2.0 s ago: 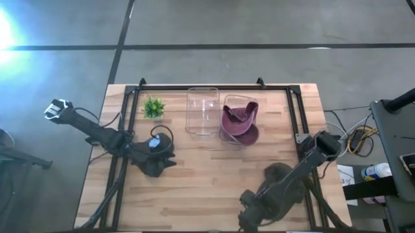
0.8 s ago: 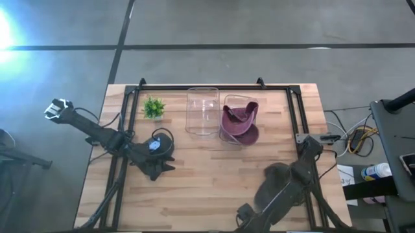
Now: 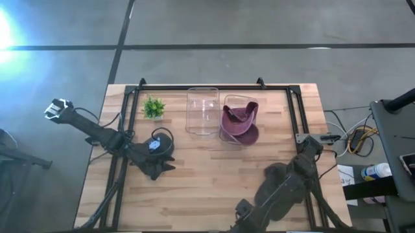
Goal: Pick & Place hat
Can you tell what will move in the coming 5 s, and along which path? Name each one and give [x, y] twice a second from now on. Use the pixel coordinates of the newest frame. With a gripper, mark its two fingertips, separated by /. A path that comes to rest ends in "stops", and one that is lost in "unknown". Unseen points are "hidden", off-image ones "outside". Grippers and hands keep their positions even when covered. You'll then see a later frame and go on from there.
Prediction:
blue-gray baseball cap: [155, 152] [155, 152] [155, 152] [155, 152] [155, 152] [155, 152] [155, 152] [155, 153] [156, 167] [159, 177] [162, 181]
robot's left gripper: [174, 160]/[175, 167] [174, 160]/[175, 167] [174, 160]/[175, 167] [174, 160]/[175, 167] [174, 160]/[175, 167] [174, 161]/[175, 168] [163, 173]/[164, 181] [149, 157]/[153, 163] [156, 173]/[159, 178] [158, 183]/[157, 191] [164, 189]/[161, 197]
robot's right gripper: [259, 222]/[263, 217] [263, 223]/[267, 219] [266, 217]/[270, 213] [267, 214]/[271, 210] [264, 216]/[268, 212] outside/[253, 228] [218, 212]/[218, 206] [193, 175]/[196, 170] [191, 167]/[195, 164] [181, 182]/[185, 180] [174, 183]/[177, 181]

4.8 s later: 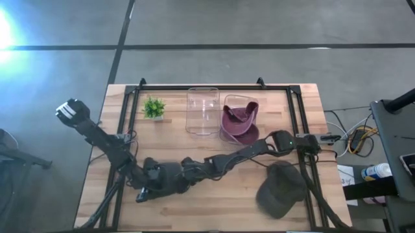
blue-gray baseball cap: [161, 181] [163, 181] [174, 151] [181, 157] [185, 171] [180, 175] [173, 178] [172, 184] [174, 184] stops
robot's left gripper: [160, 186]/[158, 194] [166, 187]/[163, 196] [156, 176]/[154, 185] [151, 145]/[155, 153] [159, 163]/[162, 168] [166, 163]/[169, 168] [176, 175]/[177, 181] [181, 182]/[182, 190] [176, 182]/[178, 189] [176, 179]/[177, 187] [172, 176]/[175, 183]
robot's right gripper: [175, 184]/[178, 182] [172, 183]/[173, 181] [191, 158]/[191, 157] [198, 163]/[198, 163] [200, 177]/[200, 177] [197, 180]/[197, 180] [181, 172]/[181, 172] [182, 178]/[182, 178] [189, 181]/[189, 181] stops

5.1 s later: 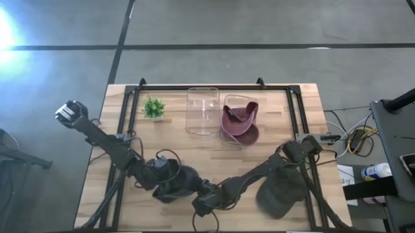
blue-gray baseball cap: [176, 183] [176, 179] [171, 176] [171, 172] [170, 169] [169, 168] [167, 172] [167, 180] [164, 178] [162, 174] [162, 169]
robot's left gripper: [170, 179]/[174, 185] [155, 163]/[160, 169] [164, 177]/[169, 182] [165, 179]/[170, 184] [152, 167]/[157, 171] [143, 158]/[149, 161] [163, 169]/[167, 173] [172, 176]/[175, 183] [169, 173]/[171, 181] [160, 164]/[163, 171] [162, 167]/[165, 174]
robot's right gripper: [190, 180]/[190, 180] [190, 178]/[190, 178] [184, 175]/[184, 175] [183, 169]/[183, 169] [185, 169]/[184, 169] [185, 167]/[184, 167] [180, 168]/[179, 168] [176, 173]/[176, 173] [175, 175]/[175, 175] [172, 163]/[171, 163] [173, 162]/[173, 162]

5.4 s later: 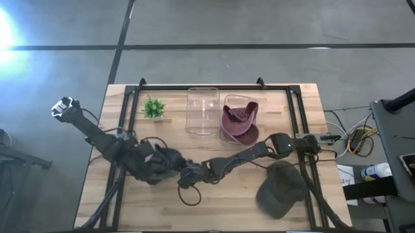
blue-gray baseball cap: [162, 166] [161, 169] [159, 169] [158, 168] [158, 166] [159, 161] [160, 156] [170, 133] [181, 110] [191, 104] [205, 105]
robot's left gripper: [146, 157]/[151, 164] [153, 172]/[157, 178] [154, 174]/[158, 180] [142, 158]/[146, 165] [147, 162]/[150, 169] [151, 164]/[154, 171] [143, 154]/[147, 162] [147, 122]/[152, 130] [147, 117]/[152, 125] [148, 128]/[154, 136] [149, 131]/[155, 138]
robot's right gripper: [174, 161]/[174, 161] [172, 161]/[171, 161] [169, 163]/[169, 163] [169, 161]/[169, 161] [169, 164]/[169, 164] [169, 166]/[169, 166] [168, 162]/[168, 162] [177, 136]/[177, 136] [190, 121]/[190, 121] [196, 114]/[196, 114] [216, 113]/[216, 113]

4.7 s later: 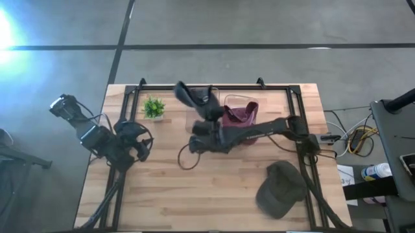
blue-gray baseball cap: [199, 100] [205, 109] [205, 118] [203, 121] stops
robot's left gripper: [148, 131]/[153, 138] [150, 131]/[155, 138] [153, 132]/[159, 139] [160, 135]/[166, 141] [173, 130]/[179, 135] [184, 133]/[190, 139] [176, 134]/[180, 141] [175, 140]/[178, 147] [178, 153]/[179, 161] [179, 157]/[180, 166] [181, 161]/[182, 170]
robot's right gripper: [207, 109]/[207, 109] [220, 118]/[220, 118] [219, 123]/[219, 123] [216, 122]/[216, 122] [215, 126]/[214, 126] [209, 130]/[208, 126] [207, 134]/[204, 127] [224, 151]/[223, 141] [258, 201]/[257, 191] [260, 222]/[264, 212] [276, 213]/[281, 205]

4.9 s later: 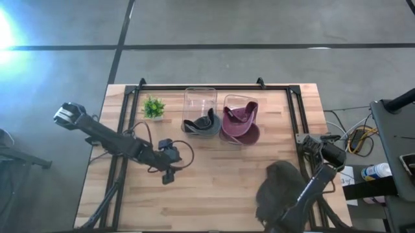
black baseball cap: [281, 190] [281, 190] [245, 187] [200, 181] [210, 179] [204, 181] [206, 180] [209, 180] [213, 178] [218, 175] [218, 186]
robot's left gripper: [181, 160]/[182, 168] [182, 163]/[183, 172] [180, 166]/[181, 175] [179, 169]/[182, 176] [186, 174]/[187, 182] [189, 179]/[190, 186] [188, 180]/[189, 188] [194, 182]/[195, 189] [196, 175]/[197, 183] [177, 150]/[179, 159] [185, 164]/[186, 173]
robot's right gripper: [270, 224]/[274, 215] [291, 194]/[300, 191] [244, 194]/[252, 191] [210, 185]/[215, 180] [228, 180]/[235, 175] [220, 182]/[227, 176] [217, 179]/[223, 175] [217, 175]/[221, 172] [223, 170]/[223, 170] [223, 160]/[223, 160] [224, 197]/[223, 196]

